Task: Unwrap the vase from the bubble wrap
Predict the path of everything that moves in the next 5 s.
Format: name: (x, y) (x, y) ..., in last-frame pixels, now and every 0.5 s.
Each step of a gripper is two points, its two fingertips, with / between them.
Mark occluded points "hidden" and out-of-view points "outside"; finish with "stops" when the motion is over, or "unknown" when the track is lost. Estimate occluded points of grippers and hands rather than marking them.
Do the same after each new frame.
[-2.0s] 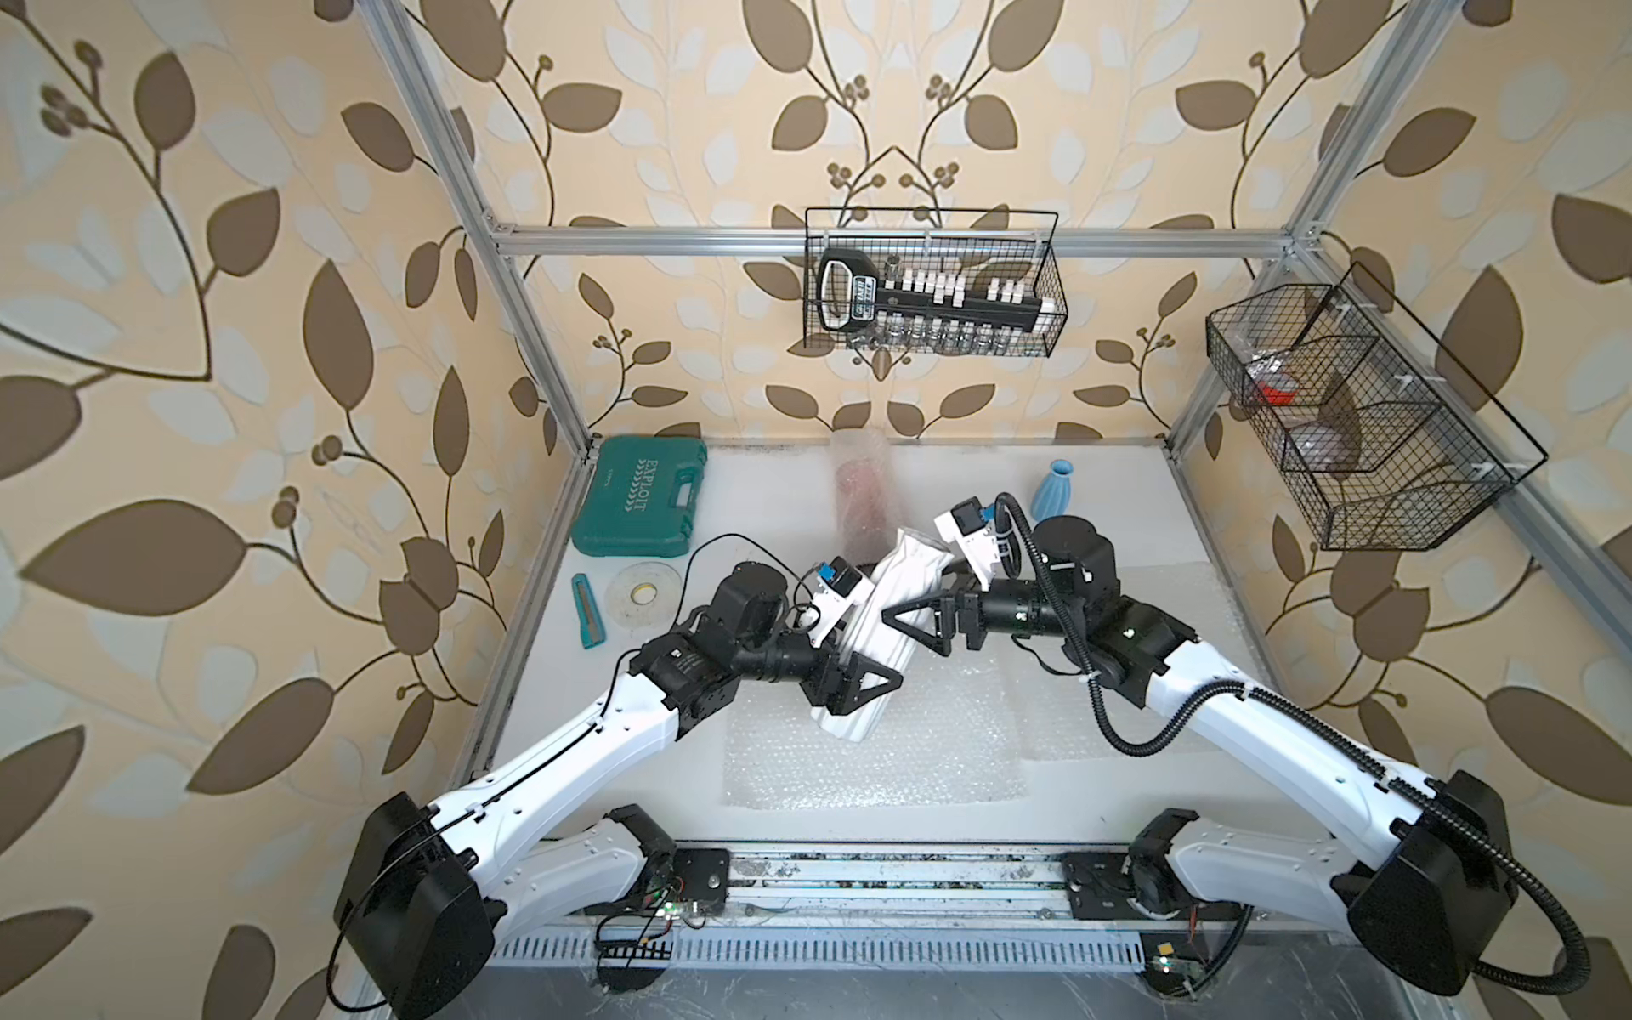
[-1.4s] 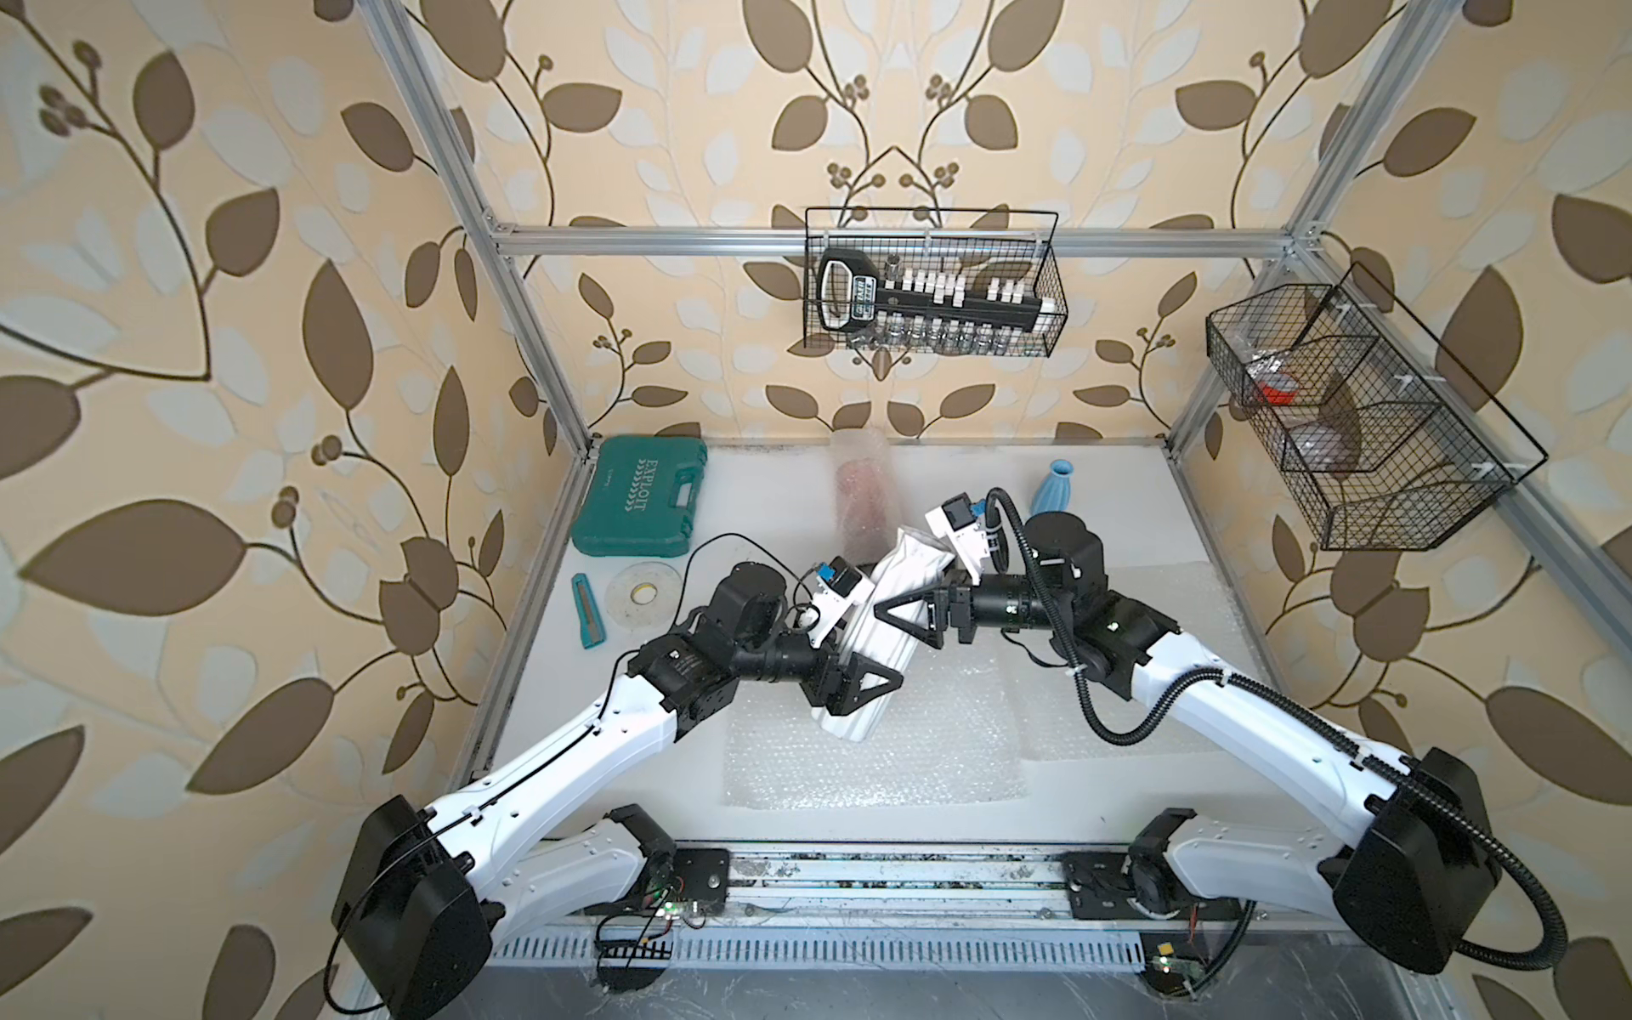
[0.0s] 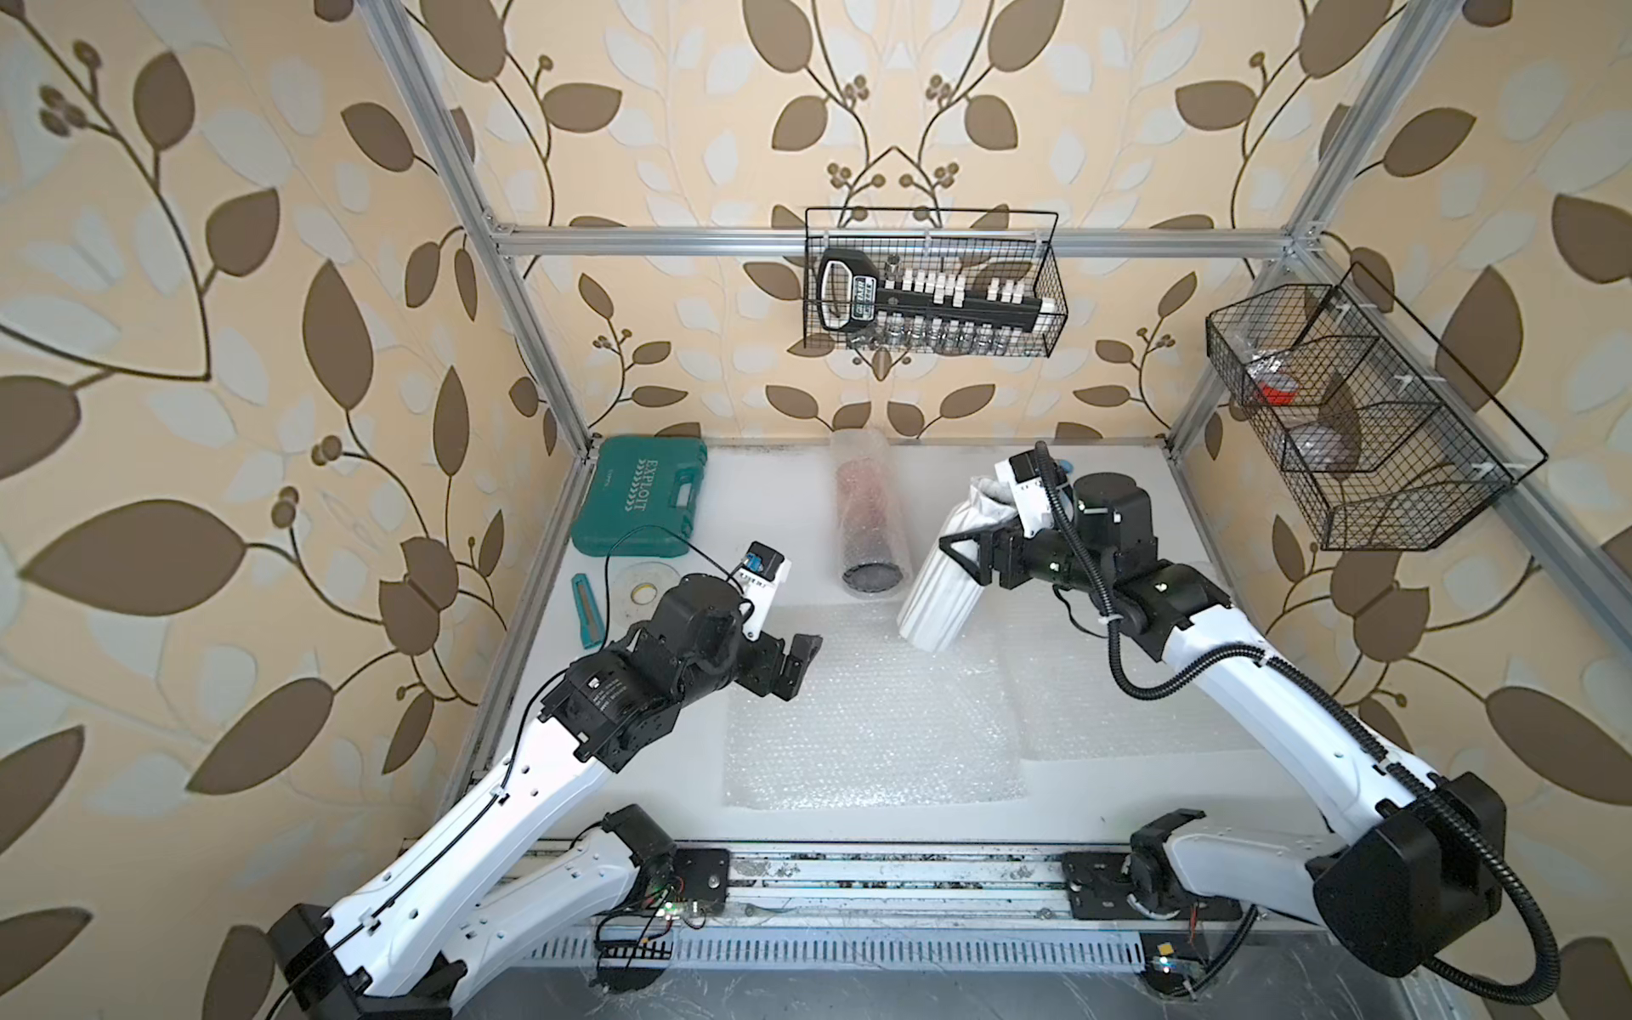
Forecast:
white ribbed vase: (956, 566) (976, 534) (987, 503) (997, 478) (1005, 471) stops
robot's left gripper: (754, 609)/(818, 642) (740, 606)/(807, 638) (741, 607)/(807, 640) (743, 608)/(808, 642) (742, 610)/(807, 645) (741, 611)/(807, 646) (742, 612)/(807, 647) (741, 614)/(807, 647) (768, 669)/(832, 674) (768, 699)/(829, 697) (748, 707)/(809, 696)
robot's right gripper: (943, 541)/(978, 527) (965, 503)/(1010, 492) (977, 469)/(1023, 462) (981, 449)/(1027, 444) (984, 445)/(1030, 441) (989, 445)/(1034, 441) (988, 440)/(1041, 437) (999, 456)/(1054, 456) (1002, 568)/(1051, 570) (995, 641)/(1035, 644) (980, 660)/(1011, 662)

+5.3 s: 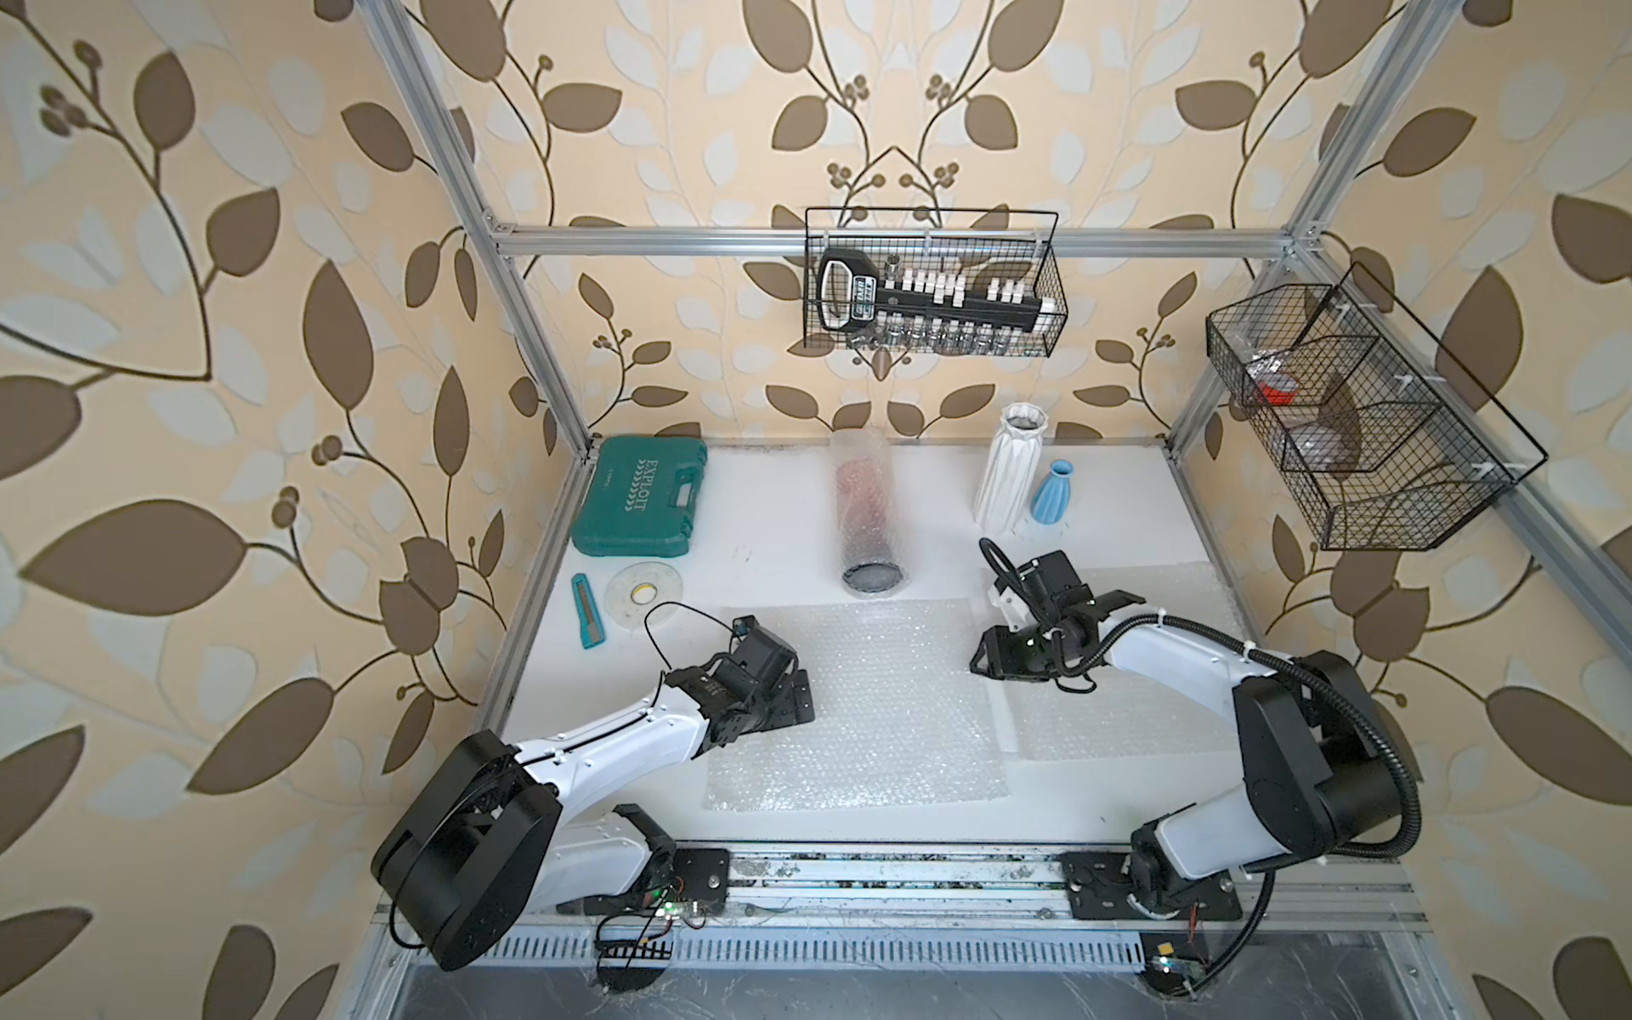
clear bubble wrap sheet: (852, 704) (852, 705) (852, 706) (906, 687) (1009, 652) (1081, 628) (1106, 631) stops
robot's left gripper: (743, 710)/(804, 697) (743, 710)/(804, 697) (744, 714)/(806, 702) (719, 649)/(789, 642) (693, 633)/(767, 644) (693, 632)/(767, 645) (692, 632)/(766, 645) (694, 634)/(767, 645) (759, 602)/(819, 592) (809, 526)/(862, 513) (834, 527)/(882, 511)
robot's right gripper: (972, 668)/(996, 670) (963, 669)/(981, 672) (965, 674)/(966, 674) (991, 636)/(992, 636) (1089, 587)/(1090, 587) (1182, 571)/(1183, 571) (1195, 582)/(1196, 582) (1169, 571)/(1211, 584) (1078, 580)/(1111, 595) (1039, 595)/(1071, 607) (1033, 605)/(1066, 617)

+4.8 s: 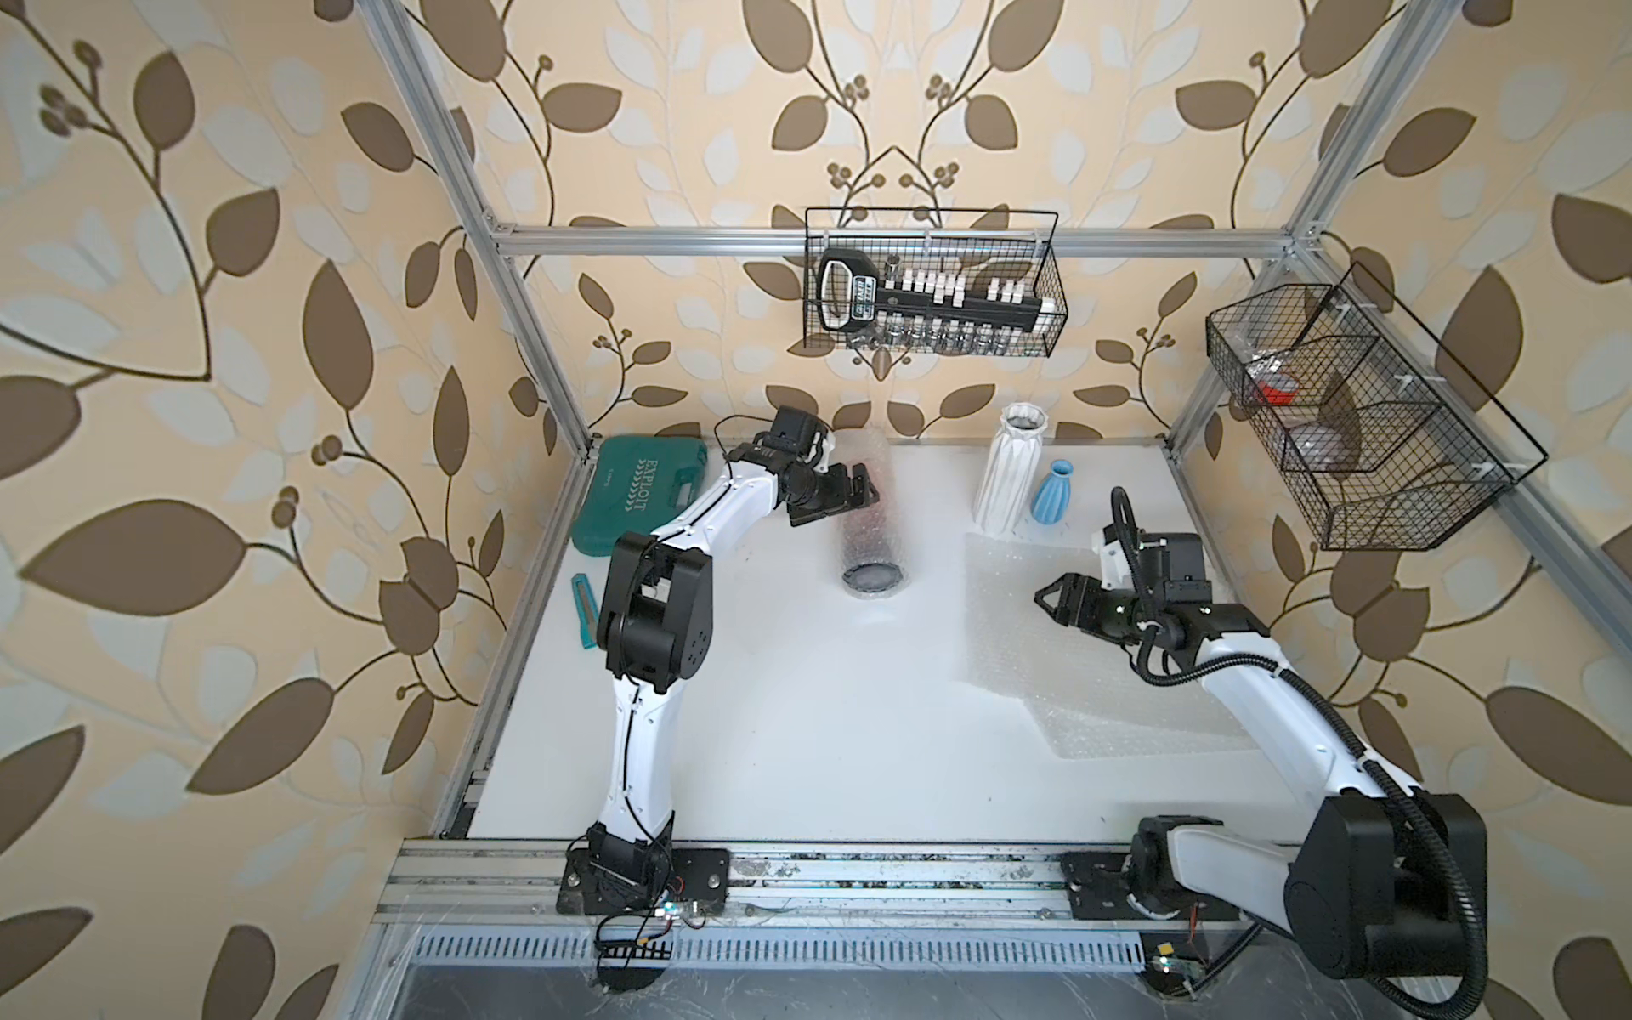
red and grey glass vase: (867, 523) (865, 534) (862, 546) (846, 595) (835, 635) (830, 649) stops
clear bubble wrap sheet: (867, 513) (865, 523) (862, 533) (850, 578) (841, 618) (835, 631) stops
robot's left gripper: (830, 512)/(879, 497) (840, 536)/(886, 518) (843, 559)/(885, 539) (815, 619)/(860, 598) (803, 669)/(851, 647) (800, 684)/(852, 661) (793, 672)/(848, 652) (772, 657)/(823, 634) (785, 654)/(832, 630) (797, 661)/(841, 635) (798, 663)/(841, 637)
robot's right gripper: (1036, 597)/(1069, 609) (1026, 607)/(1060, 619) (1005, 619)/(1039, 629) (966, 631)/(1001, 636) (887, 622)/(916, 622) (858, 619)/(887, 619) (873, 605)/(904, 603) (843, 623)/(874, 617) (847, 641)/(875, 634) stops

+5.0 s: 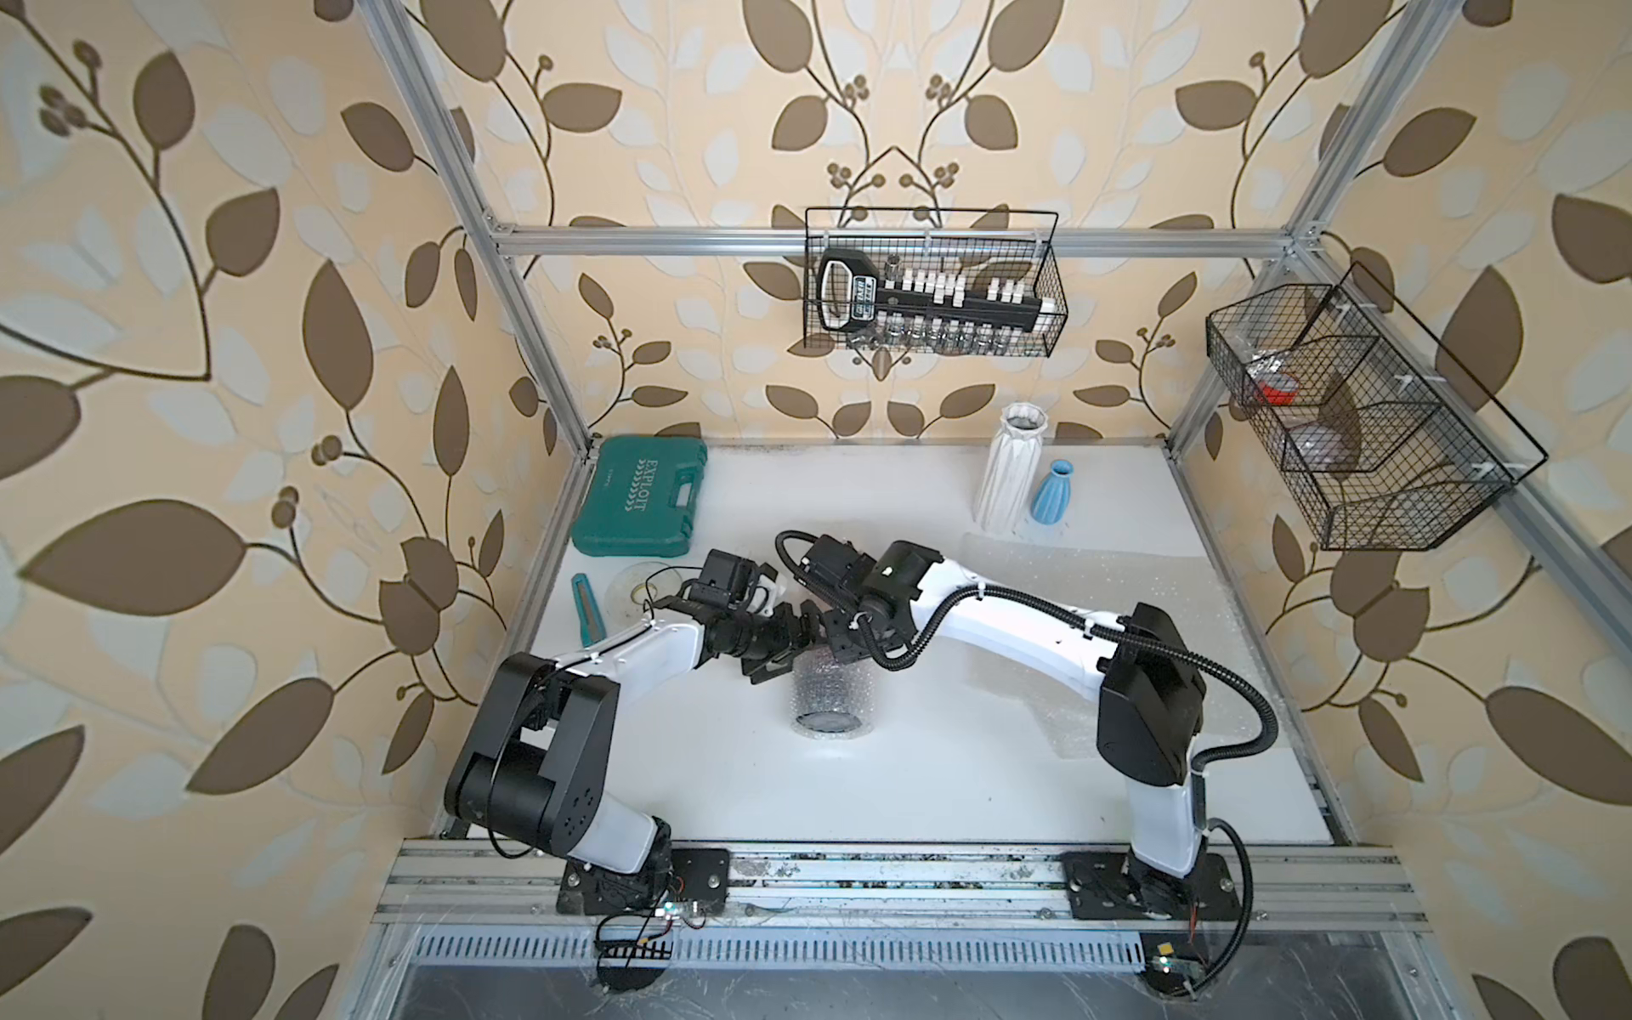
robot's right gripper: (847, 646)/(869, 640) (854, 653)/(872, 647) (856, 655)/(857, 655) (858, 656)/(858, 656) (864, 658)/(865, 658) (875, 653)/(880, 650) (847, 634)/(873, 619) (822, 607)/(847, 593) (830, 603)/(854, 591) (840, 599)/(863, 585) (844, 593)/(851, 588)

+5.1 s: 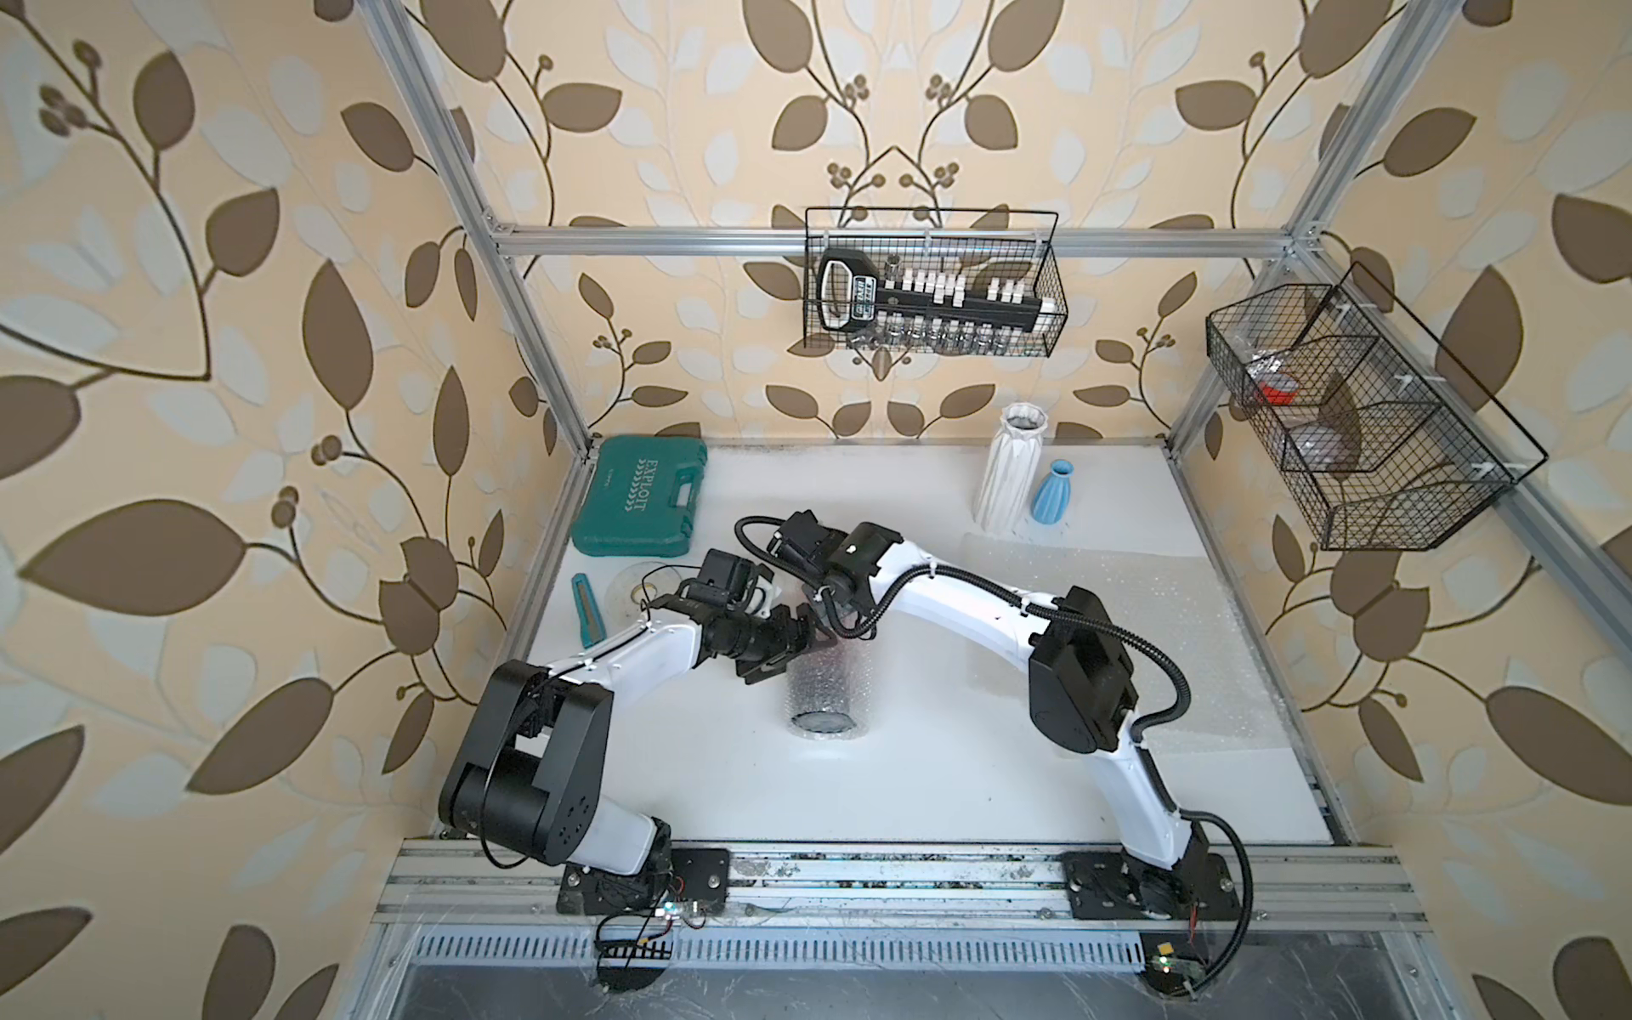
clear bubble wrap sheet: (829, 632) (829, 632) (829, 632) (833, 630) (846, 631) (863, 636) (863, 636) (861, 634) (863, 631) (871, 626) (877, 622)
robot's right gripper: (845, 590)/(849, 588) (847, 582)/(847, 581) (855, 576)/(856, 576) (864, 574)/(865, 574) (882, 576)/(889, 575) (898, 604)/(922, 605) (891, 634)/(912, 637) (894, 627)/(894, 627) (894, 610)/(895, 610) (898, 597)/(899, 597) (904, 579)/(904, 579)

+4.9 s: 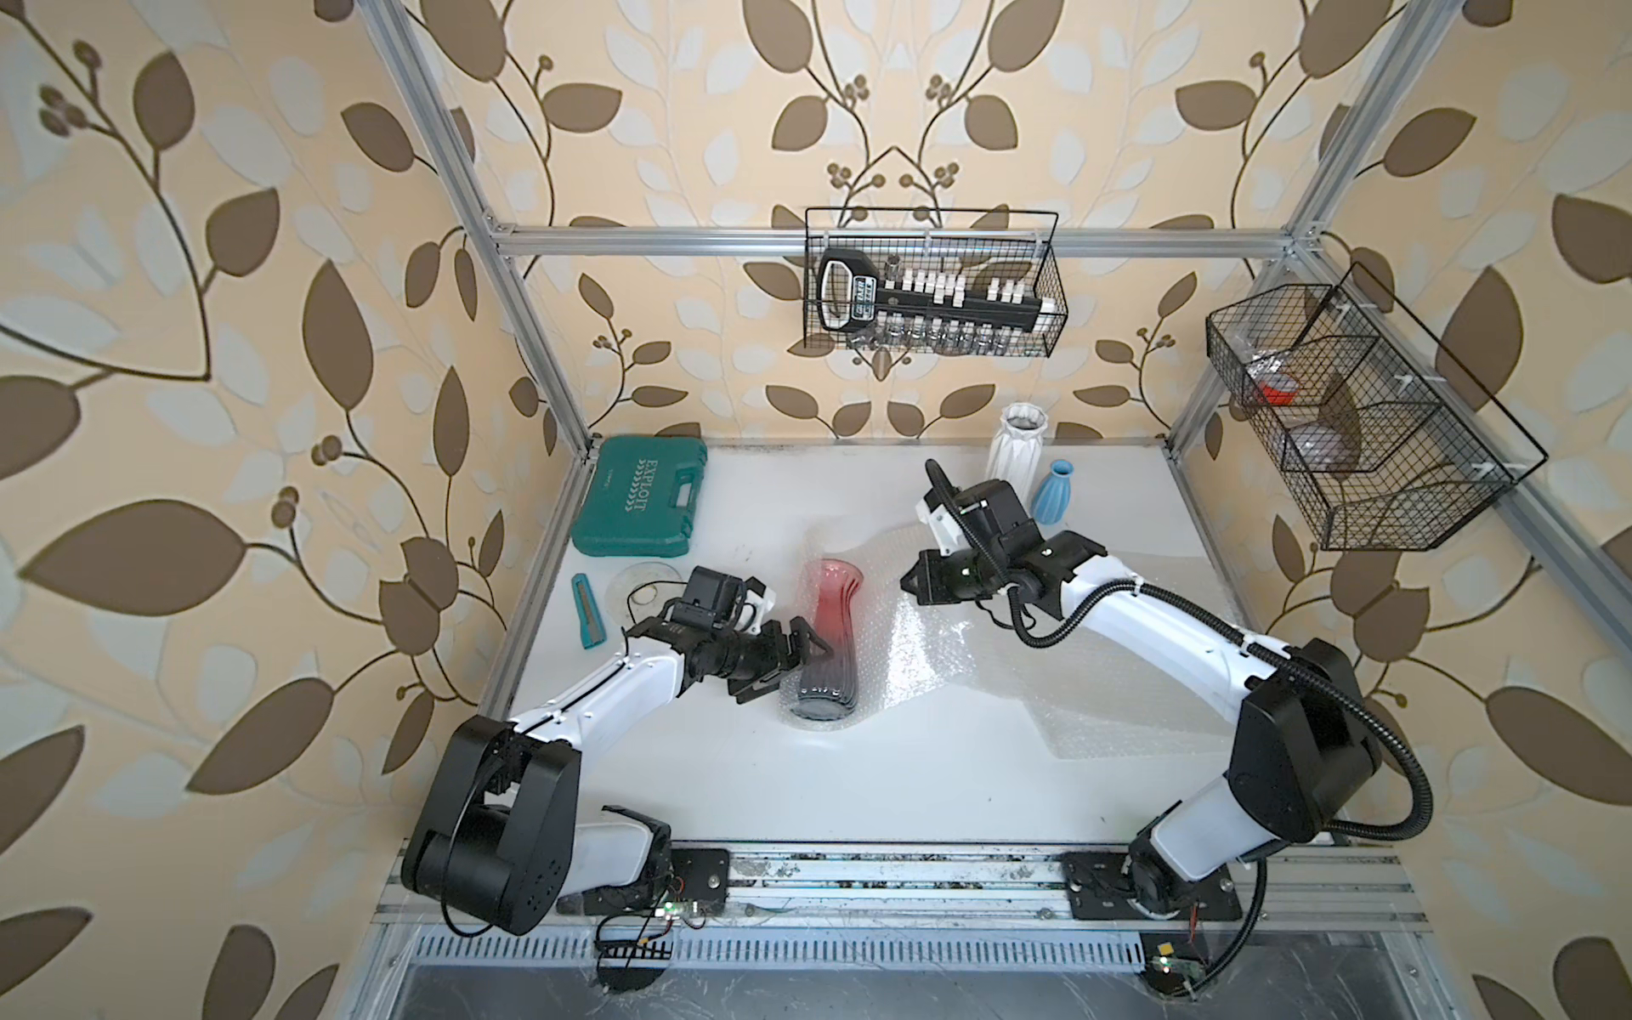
robot's left gripper: (786, 681)/(832, 654) (782, 684)/(829, 657) (783, 678)/(830, 653) (769, 669)/(821, 646) (764, 637)/(822, 622) (777, 615)/(836, 601) (804, 613)/(856, 605) (815, 618)/(860, 614) (818, 615)/(859, 611) (816, 606)/(855, 603) (834, 593)/(869, 598)
robot's right gripper: (903, 583)/(904, 583) (909, 573)/(909, 573) (913, 567)/(914, 567) (917, 564)/(918, 564) (933, 582)/(934, 582) (941, 607)/(942, 607) (943, 613)/(944, 613) (942, 614)/(942, 614) (946, 610)/(970, 609) (976, 592)/(1018, 593) (947, 585)/(985, 588)

